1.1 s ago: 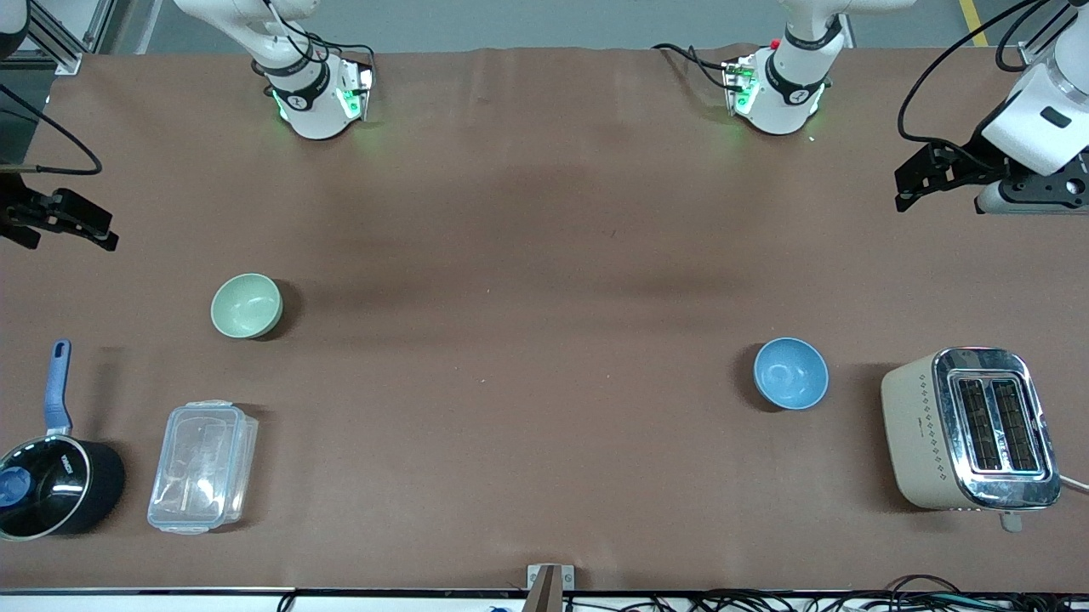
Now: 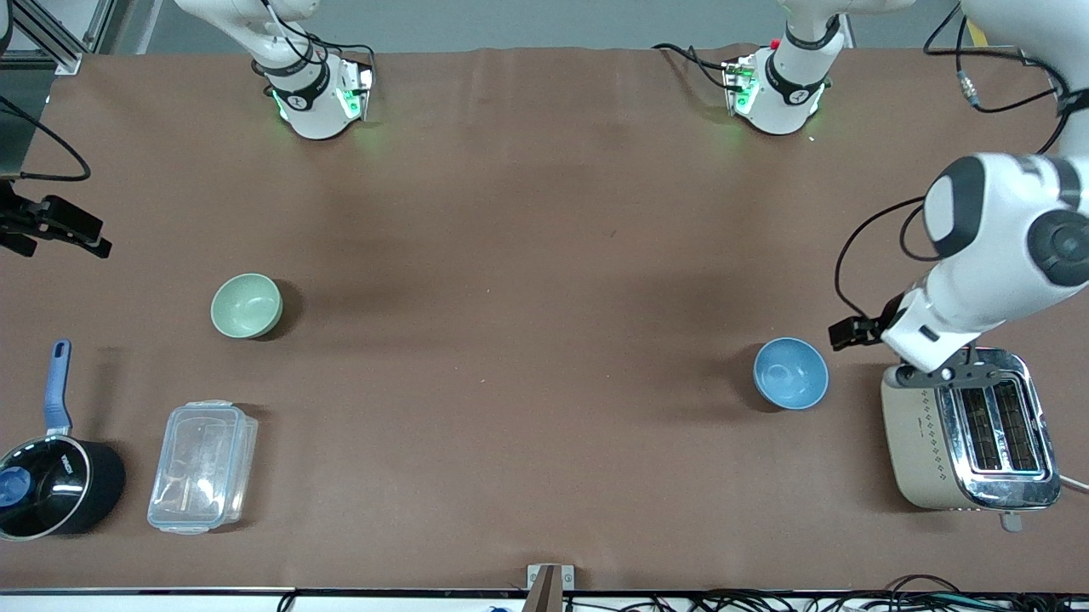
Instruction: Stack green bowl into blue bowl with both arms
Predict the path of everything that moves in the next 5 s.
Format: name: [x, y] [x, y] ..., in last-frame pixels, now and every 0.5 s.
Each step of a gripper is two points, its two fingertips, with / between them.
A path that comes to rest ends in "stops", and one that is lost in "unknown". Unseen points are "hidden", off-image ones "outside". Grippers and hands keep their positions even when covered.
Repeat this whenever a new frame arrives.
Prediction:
blue bowl: [791, 374] [791, 374] [791, 374] [780, 372] [699, 358] [575, 322] [523, 309] [516, 304] stops
green bowl: [247, 306] [247, 306] [247, 306] [247, 306] [247, 306] [247, 306] [247, 306] [248, 306] [253, 303] [235, 292] [217, 280]
robot's left gripper: [835, 347]/[891, 346] [797, 368]/[843, 364] [802, 371]/[827, 368] [811, 373]/[814, 372] [729, 359]/[732, 358] [601, 321]/[604, 321] [551, 308]/[553, 307] [539, 309]/[551, 308] [613, 358]/[662, 346] [791, 349]/[855, 340] [907, 261]/[982, 260]
robot's right gripper: [36, 250]/[105, 251] [34, 253]/[103, 254] [14, 267]/[80, 273] [69, 320]/[121, 327] [132, 317]/[175, 324] [181, 313]/[219, 318] [195, 305]/[231, 311] [215, 297]/[241, 301] [232, 300]/[234, 300] [208, 300]/[210, 301] [176, 283]/[178, 283]

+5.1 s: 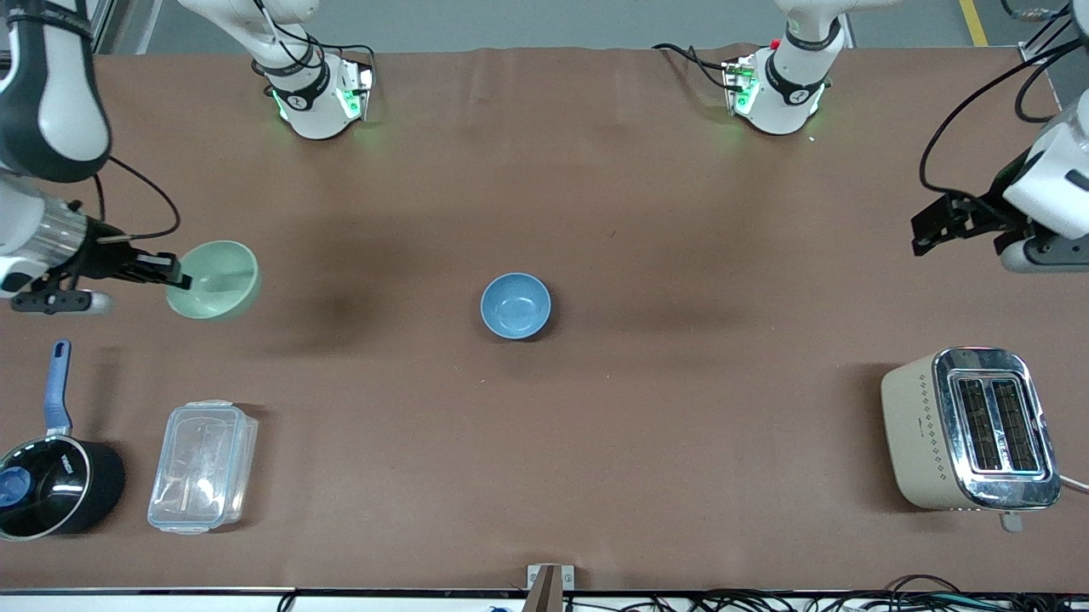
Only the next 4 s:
green bowl: [214, 279] [332, 291] [450, 303] [505, 304] [518, 299] stops
robot's left gripper: [916, 252]/[991, 250] [925, 214]/[1000, 212] [914, 209]/[987, 209] stops
robot's right gripper: [184, 284]/[187, 283] [314, 292]/[316, 292] [435, 303]/[437, 303] [484, 307]/[486, 308] [488, 296]/[490, 296] [485, 287]/[499, 290] [449, 294]/[472, 301] [320, 298]/[363, 316] [191, 287]/[247, 305]

